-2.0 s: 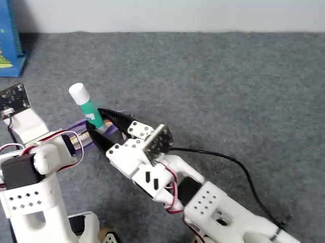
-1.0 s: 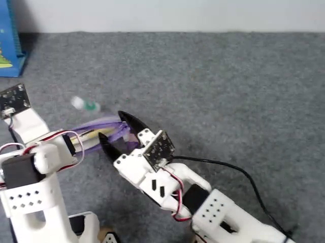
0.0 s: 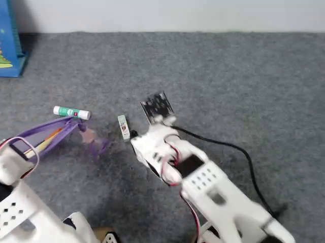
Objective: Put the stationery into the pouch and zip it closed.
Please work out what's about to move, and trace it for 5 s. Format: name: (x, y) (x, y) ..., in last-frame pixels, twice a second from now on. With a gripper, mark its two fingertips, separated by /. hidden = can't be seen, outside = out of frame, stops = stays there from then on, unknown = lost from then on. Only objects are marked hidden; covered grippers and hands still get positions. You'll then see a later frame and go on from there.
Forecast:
mint green eraser: (124, 128) hidden hidden (118, 132) (112, 127) (101, 120) (91, 112) (91, 117) (93, 120) (98, 127) hidden
purple mesh zipper pouch: (40, 140) (39, 141) (38, 142) (38, 142) (47, 140) (63, 138) (78, 136) (82, 136) (83, 136) (84, 135) (67, 136)
left gripper: (11, 154)/(14, 156) (10, 155)/(12, 157) (9, 155)/(12, 157) (9, 155)/(12, 157) (18, 151)/(21, 154) (33, 145)/(36, 148) (47, 139)/(50, 141) (51, 138)/(54, 140) (51, 138)/(54, 140) (51, 138)/(54, 140) (36, 143)/(39, 145)
right gripper: (133, 131)/(148, 126) (120, 133)/(135, 127) (121, 132)/(131, 128) (113, 132)/(124, 127) (103, 128)/(115, 121) (92, 120)/(105, 111) (81, 113)/(94, 102) (81, 119)/(95, 104) (82, 134)/(90, 124) (87, 138)/(90, 133) (104, 129)/(107, 125)

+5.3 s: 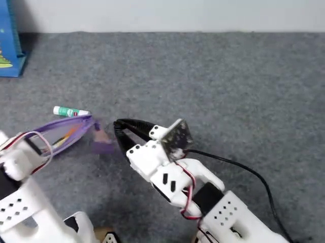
green and white glue stick: (72, 112) (72, 112) (72, 112) (71, 112) (69, 112) (68, 111) (67, 112) (66, 113) (80, 120) (94, 117) (103, 113)
purple mesh zipper pouch: (54, 137) (31, 149) (23, 155) stops
left gripper: (24, 146)/(27, 149) (6, 161)/(9, 164) (1, 169)/(3, 172) stops
right gripper: (114, 124)/(117, 120) (104, 126)/(112, 120) (89, 123)/(100, 113) (77, 123)/(88, 110) (75, 120)/(83, 109) (75, 119)/(82, 108) (75, 121)/(82, 111) (75, 123)/(82, 113) (86, 129)/(92, 120) (98, 126)/(105, 116) (107, 123)/(113, 113)

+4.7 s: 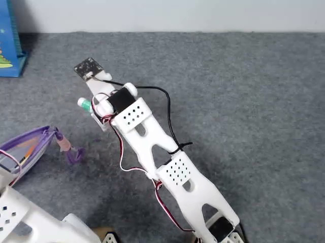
green and white glue stick: (95, 110) (108, 115) (140, 129) (170, 155) (183, 180) (180, 186) (181, 186) (176, 168) (164, 155) (141, 148) (117, 140)
mint green eraser: hidden hidden hidden (50, 148) (51, 148) (52, 148) (60, 147) (77, 142) (88, 139) stops
purple mesh zipper pouch: (21, 156) (21, 156) (46, 146) (61, 140) (62, 140) (62, 140) (70, 139) (90, 137) (102, 136) stops
left gripper: (0, 170)/(2, 173) (0, 170)/(2, 173) (19, 155)/(21, 157) (29, 146)/(32, 149) (30, 146)/(33, 148) (31, 147)/(34, 149) (39, 146)/(42, 149) (58, 142)/(61, 144) (70, 139)/(73, 141) stops
right gripper: (100, 119)/(106, 110) (111, 125)/(118, 115) (146, 140)/(153, 131) (171, 163)/(179, 155) (177, 182)/(185, 175) (173, 187)/(182, 179) (170, 184)/(179, 176) (161, 164)/(174, 154) (149, 149)/(165, 137) (133, 141)/(150, 125) (116, 133)/(135, 114)

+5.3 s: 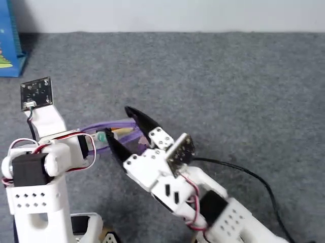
green and white glue stick: (103, 136) (103, 135) (104, 135) (104, 135) (111, 132) (143, 129) (169, 127) hidden hidden hidden hidden
purple mesh zipper pouch: (105, 137) (106, 137) (107, 137) (106, 136) (113, 135) (147, 133) (179, 131) (195, 135) (212, 139) (218, 140) (218, 140)
left gripper: (73, 139)/(76, 142) (73, 140)/(76, 143) (73, 141)/(76, 144) (73, 141)/(76, 143) (81, 135)/(88, 140) (125, 118)/(149, 136) (158, 106)/(196, 133) (149, 114)/(185, 138) (140, 121)/(174, 143) (151, 128)/(178, 154) (175, 136)/(193, 168)
right gripper: (106, 129)/(125, 107) (125, 136)/(144, 119) (141, 138)/(157, 127) (146, 137)/(154, 131) (145, 152)/(153, 144) (145, 162)/(153, 155) (147, 170)/(155, 164) (158, 169)/(164, 163) (168, 167)/(173, 163) (172, 167)/(178, 162) (173, 167)/(179, 162)

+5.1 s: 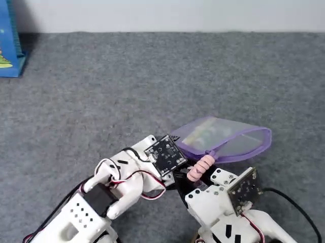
purple mesh zipper pouch: (218, 140) (217, 138) (216, 133) (217, 130) (219, 129) (215, 129) (207, 121) (204, 121) (201, 115) (195, 114) (187, 123)
left gripper: (180, 137)/(196, 171) (192, 141)/(201, 159) (196, 143)/(200, 150) (197, 141)/(200, 150) (197, 141)/(200, 151) (195, 141)/(198, 150) (185, 134)/(191, 140) (172, 124)/(195, 142) (172, 119)/(187, 130) (173, 129)/(181, 133) (165, 141)/(172, 144)
right gripper: (173, 168)/(179, 162) (179, 161)/(185, 157) (205, 135)/(210, 133) (239, 104)/(244, 104) (265, 98)/(269, 98) (281, 100)/(289, 102) (278, 102)/(299, 106) (256, 107)/(276, 109) (245, 118)/(265, 119) (230, 121)/(250, 120) (215, 127)/(233, 122)

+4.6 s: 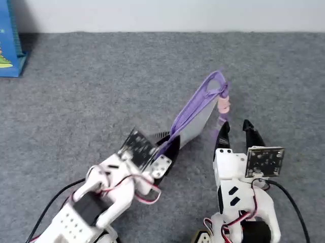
purple mesh zipper pouch: (193, 115) (186, 125) (181, 128) (177, 127) (178, 129) (178, 131) (178, 132) (178, 132) (178, 132) (179, 133) (183, 137)
left gripper: (173, 132)/(180, 135) (163, 143)/(170, 146) (159, 147)/(165, 150) (158, 147)/(164, 150) (157, 150)/(164, 152) (156, 152)/(163, 155) (155, 153)/(162, 156) (155, 153)/(162, 156) (155, 154)/(161, 157) (156, 154)/(162, 158) (157, 155)/(163, 160)
right gripper: (227, 121)/(246, 119) (211, 128)/(230, 123) (202, 122)/(223, 116) (200, 111)/(214, 106) (228, 97)/(235, 96) (250, 101)/(259, 100) (237, 117)/(255, 115) (212, 127)/(233, 121) (203, 122)/(218, 116) (218, 113)/(227, 109) (242, 107)/(249, 105)

